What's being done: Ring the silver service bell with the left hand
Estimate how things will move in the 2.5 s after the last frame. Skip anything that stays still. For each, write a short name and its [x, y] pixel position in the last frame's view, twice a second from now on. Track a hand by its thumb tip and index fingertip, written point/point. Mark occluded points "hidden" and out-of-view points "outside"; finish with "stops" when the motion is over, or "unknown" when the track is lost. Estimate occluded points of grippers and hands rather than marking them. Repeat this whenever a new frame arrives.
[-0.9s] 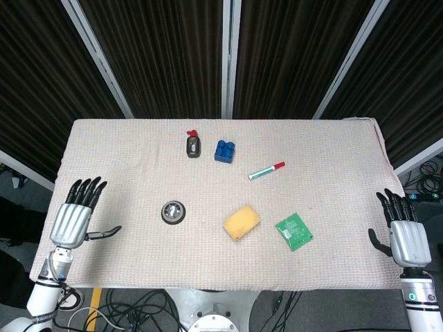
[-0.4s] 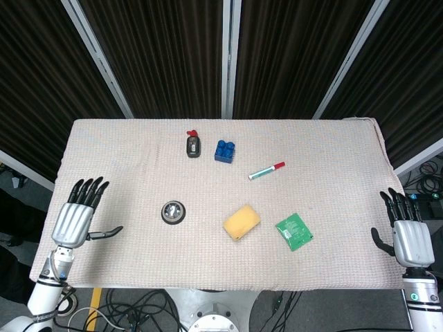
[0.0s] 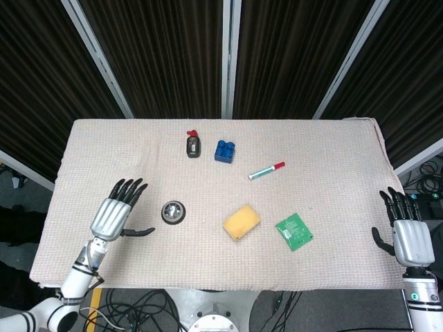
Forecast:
left robot hand: [154, 229]/[147, 184] [185, 235]/[181, 195] [183, 239]/[179, 203] [184, 239]/[180, 202] [183, 236]/[179, 198] [179, 228]/[173, 187]

